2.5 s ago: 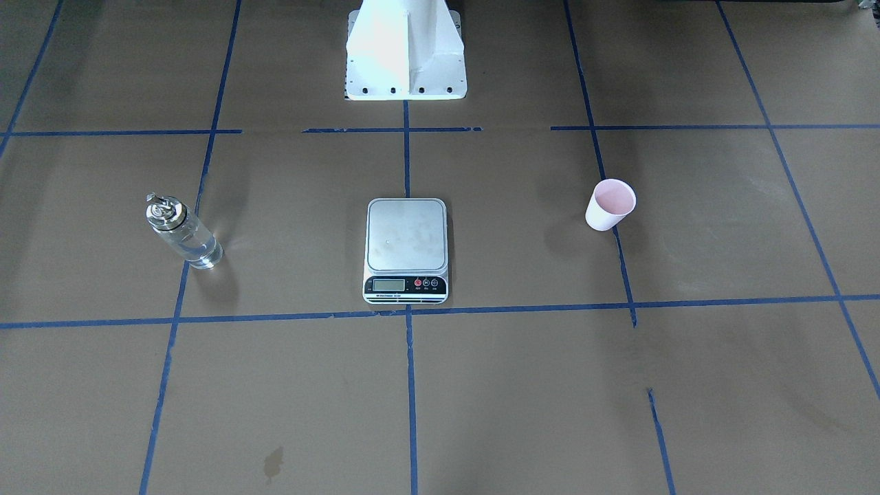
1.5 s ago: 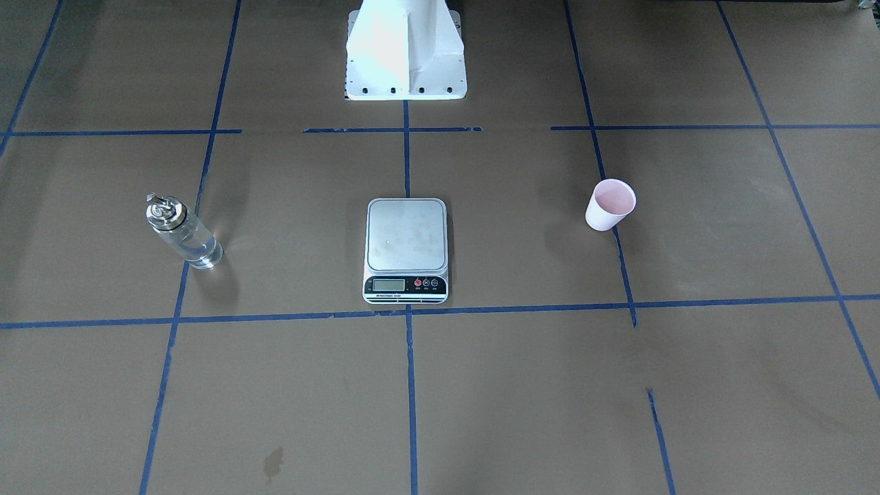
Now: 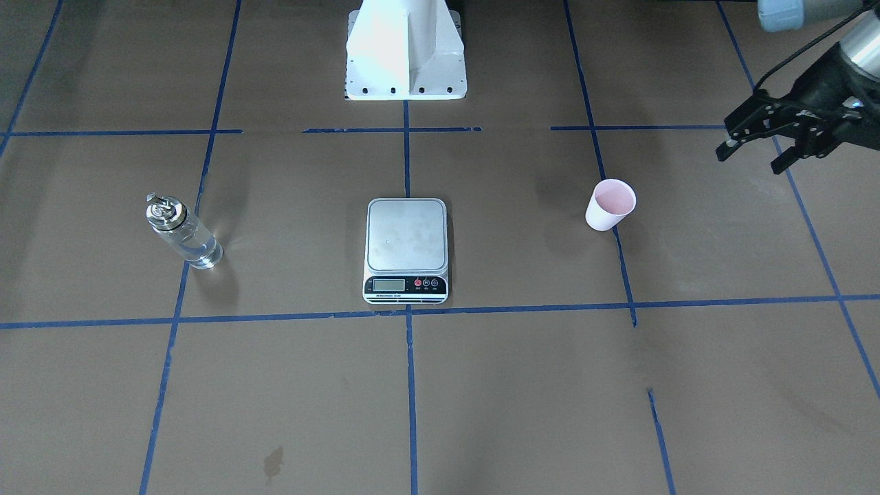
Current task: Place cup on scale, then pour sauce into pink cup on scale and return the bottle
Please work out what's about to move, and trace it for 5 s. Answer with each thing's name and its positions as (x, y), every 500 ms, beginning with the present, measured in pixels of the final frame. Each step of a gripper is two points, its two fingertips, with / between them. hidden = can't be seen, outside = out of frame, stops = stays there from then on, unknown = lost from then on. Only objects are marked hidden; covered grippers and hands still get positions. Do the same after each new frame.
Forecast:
pink cup: (609, 205) (609, 205) (609, 205) (609, 205) (609, 205) (609, 205) (609, 205) (581, 187) (553, 169) (498, 183) (436, 205)
robot's left gripper: (774, 170)/(722, 157) (678, 171)/(630, 172) (671, 193)/(625, 197) (673, 201)/(628, 206) (663, 198)/(618, 202) (653, 195)/(610, 199) (637, 199)/(620, 201) (625, 190)/(623, 190) (584, 161)/(582, 161) (494, 171)/(492, 172) (436, 200)/(434, 201)

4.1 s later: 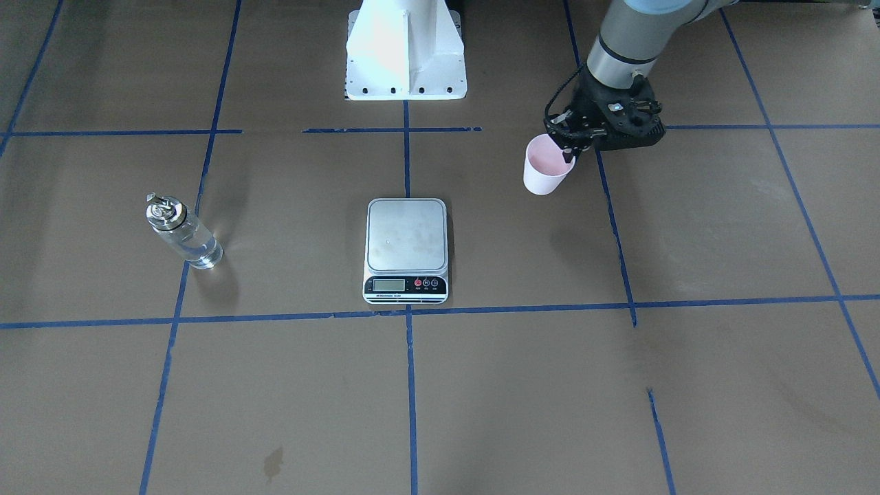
pink cup: (547, 165) (485, 187) (423, 209) (409, 214) stops
robot's left gripper: (568, 159)/(566, 159) (474, 178)/(472, 179) (434, 202)/(432, 202) (426, 197)/(425, 198) (426, 200)/(424, 201) (427, 206)/(425, 207) (442, 207)/(416, 215) (463, 196)/(415, 209) (511, 171)/(460, 176) (554, 173)/(501, 175) (592, 179)/(537, 177)
robot's right gripper: outside outside outside outside outside outside outside outside (72, 140)/(15, 141) (149, 123)/(97, 124) (183, 141)/(132, 145)

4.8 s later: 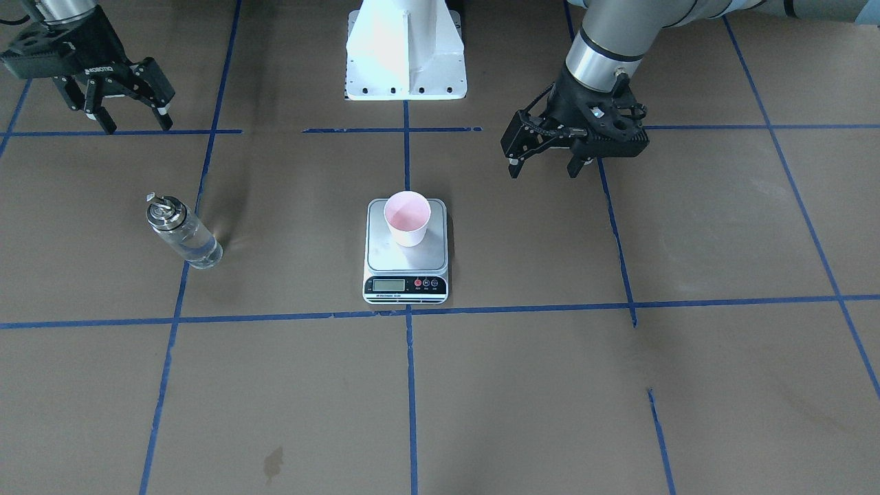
robot's left gripper: (569, 174)/(515, 174) (636, 189)/(578, 185) (706, 205)/(644, 199) (763, 219)/(698, 212) (779, 223)/(712, 216) stops
robot's right gripper: (168, 129)/(116, 133) (199, 154)/(151, 160) (200, 176)/(151, 180) (195, 187)/(143, 189) (219, 190)/(167, 195) (227, 197)/(174, 201) (213, 210)/(159, 212) (210, 218)/(156, 220) (213, 229)/(158, 230) (208, 237)/(153, 237) (211, 240)/(156, 241)

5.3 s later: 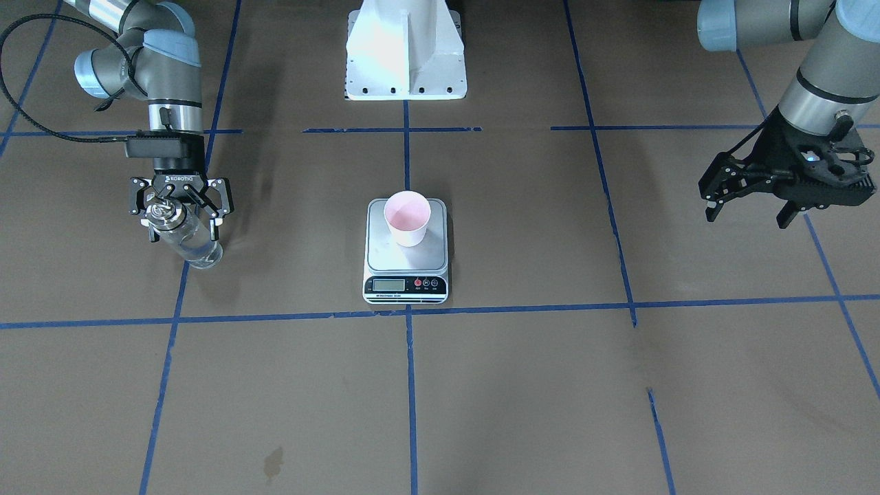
clear glass bottle with metal spout: (184, 232) (189, 231) (194, 229) (194, 227) (194, 226) (197, 228) (200, 230) (207, 228) (218, 223) (239, 212) (262, 201)
robot's left gripper: (777, 224)/(711, 218) (777, 223)/(711, 216) (779, 222)/(712, 215) (782, 219)/(715, 212) (818, 216)/(749, 208) (866, 209)/(795, 200) (875, 206)/(804, 197) (875, 206)/(805, 197) outside/(828, 195) outside/(871, 188) outside
robot's right gripper: (212, 242)/(157, 242) (209, 246)/(168, 247) (215, 242)/(175, 246) (210, 240)/(167, 243) (220, 240)/(173, 245) (220, 240)/(172, 246) (224, 245)/(175, 248) (226, 251)/(176, 253) (237, 243)/(192, 241) (268, 225)/(229, 218) (286, 215)/(253, 204)

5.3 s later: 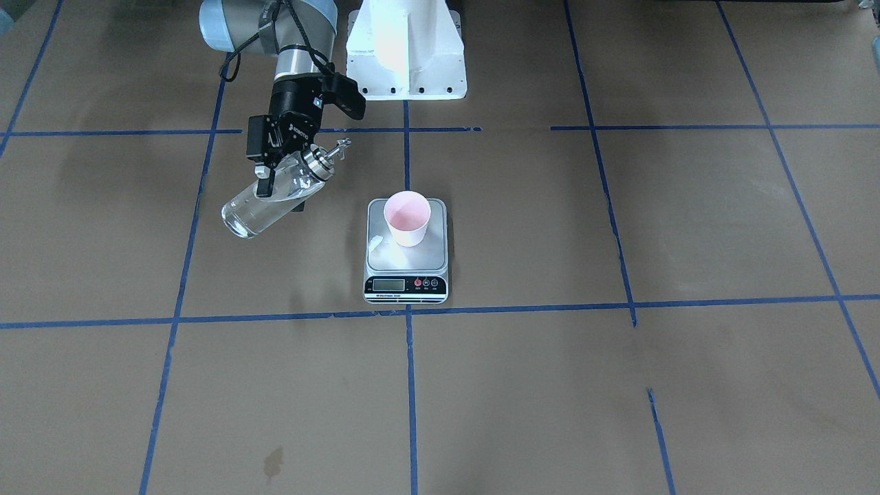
clear glass bottle with metal spout: (278, 194) (284, 208) (290, 223) (294, 232) (297, 234) (301, 233) (305, 231) stops
robot's right gripper: (293, 212)/(264, 199) (296, 219)/(268, 205) (305, 240)/(275, 229) (302, 253)/(275, 241) (309, 253)/(284, 240) (310, 252)/(289, 238) (312, 251)/(293, 234) (311, 250)/(294, 231) (313, 245)/(297, 224) stops

